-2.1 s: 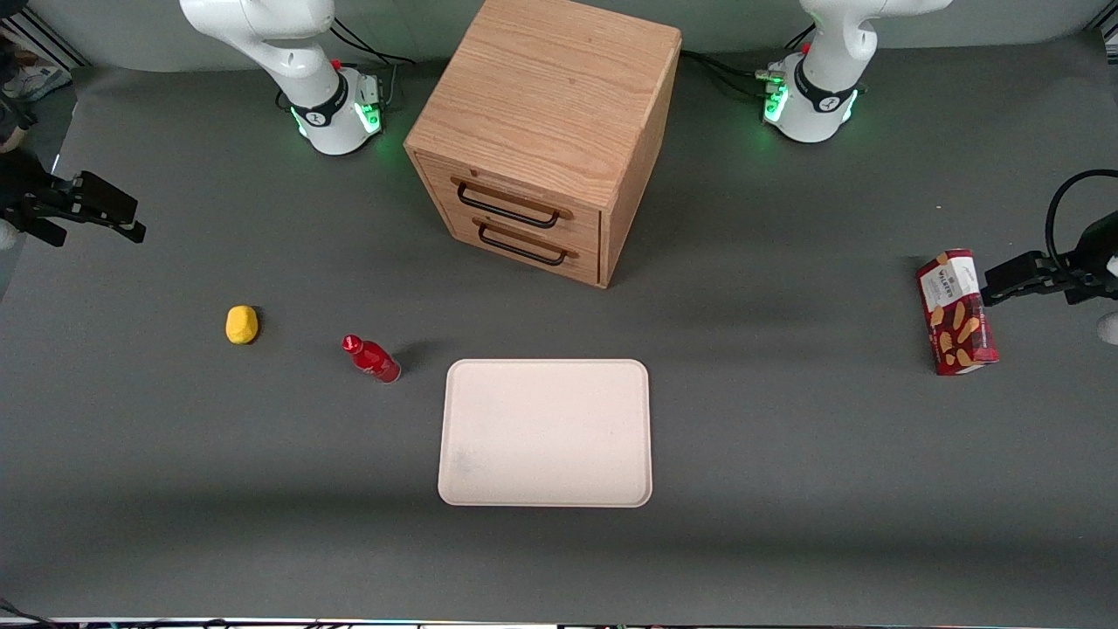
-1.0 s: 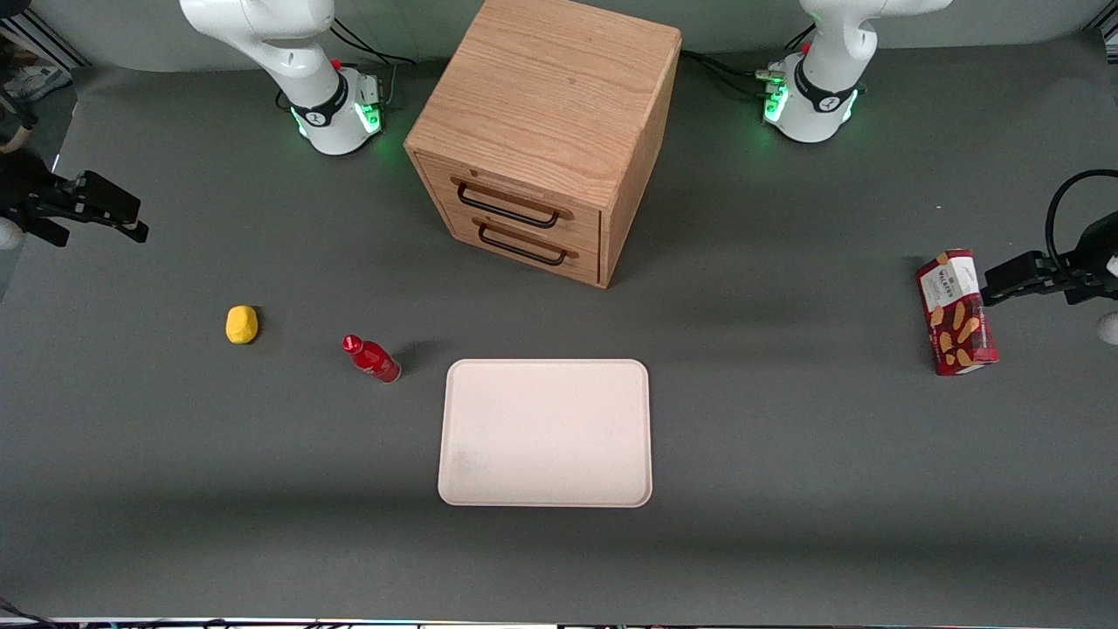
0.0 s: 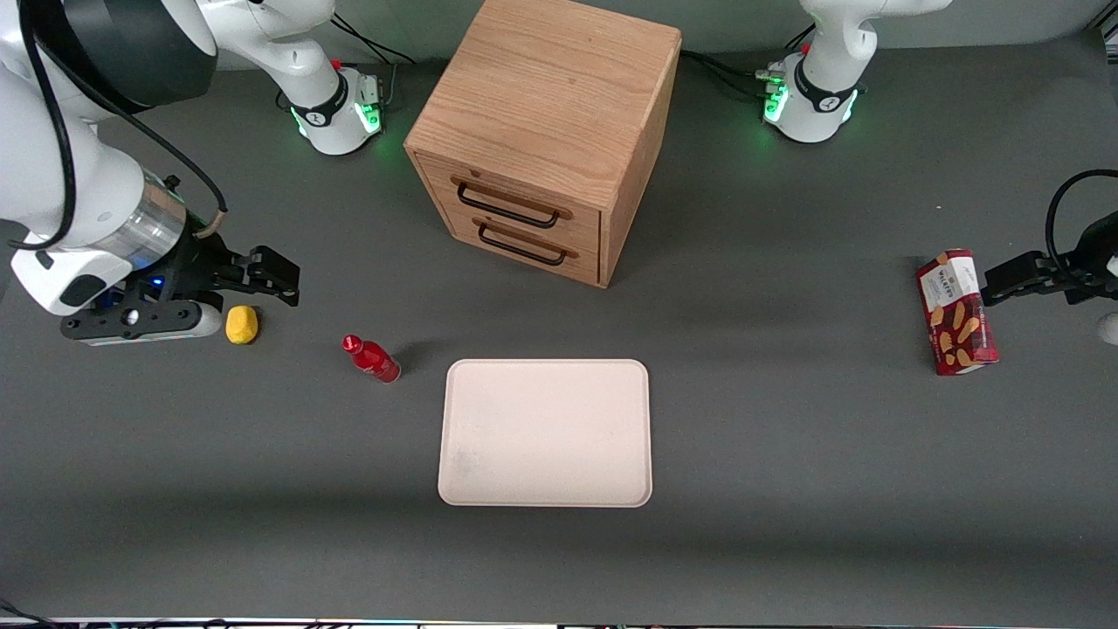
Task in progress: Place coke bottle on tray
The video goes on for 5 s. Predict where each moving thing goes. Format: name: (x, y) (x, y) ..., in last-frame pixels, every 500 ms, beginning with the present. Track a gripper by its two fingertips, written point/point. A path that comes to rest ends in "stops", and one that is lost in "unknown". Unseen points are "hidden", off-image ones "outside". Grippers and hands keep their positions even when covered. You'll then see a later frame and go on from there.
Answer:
red coke bottle: (372, 360) (372, 360) (372, 360) (372, 360) (372, 360) (372, 360) (374, 360) (377, 360) (363, 353) (312, 320) (340, 320)
left gripper: (295, 302)/(297, 274) (312, 309)/(313, 283) (350, 333)/(353, 310) (370, 345)/(374, 324) (377, 349)/(380, 327) (383, 353)/(387, 330) (379, 351)/(383, 329) (373, 348)/(376, 329) (357, 341)/(361, 322) (296, 305)/(298, 278) (327, 304)/(331, 276)

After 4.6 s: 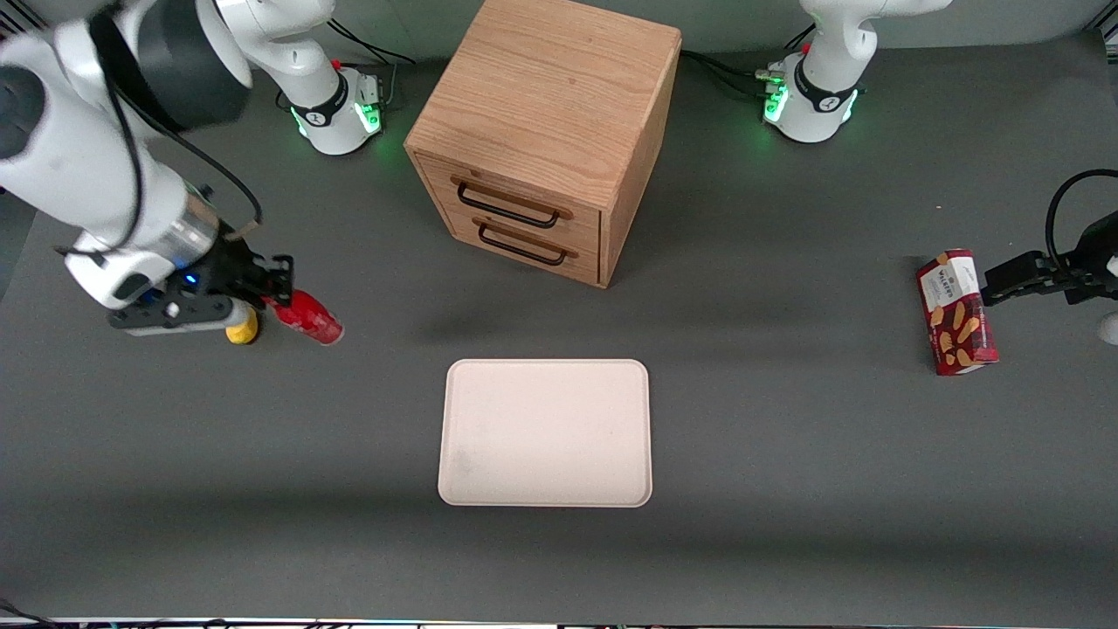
red coke bottle: (306, 316) (344, 320) (383, 324) (416, 345) (440, 389) (447, 422) stops
left gripper: (288, 301)/(290, 273) (333, 304)/(337, 277) (377, 307)/(383, 281) (416, 331)/(422, 306) (444, 382)/(450, 361) (457, 414)/(463, 396) (465, 422)/(470, 403) (468, 424)/(471, 402) (458, 397)/(461, 375) (407, 323)/(417, 302) (286, 278)/(292, 252)

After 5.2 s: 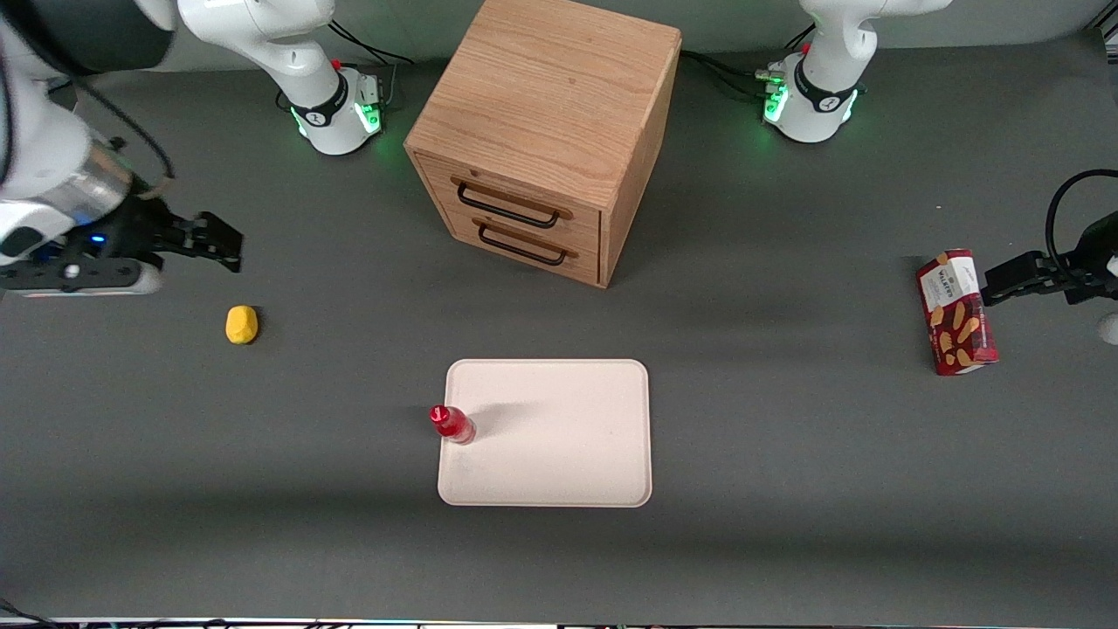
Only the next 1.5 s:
left gripper: (238, 269)/(241, 241) (172, 264)/(170, 235) (127, 265)/(121, 234) (128, 260)/(122, 229)

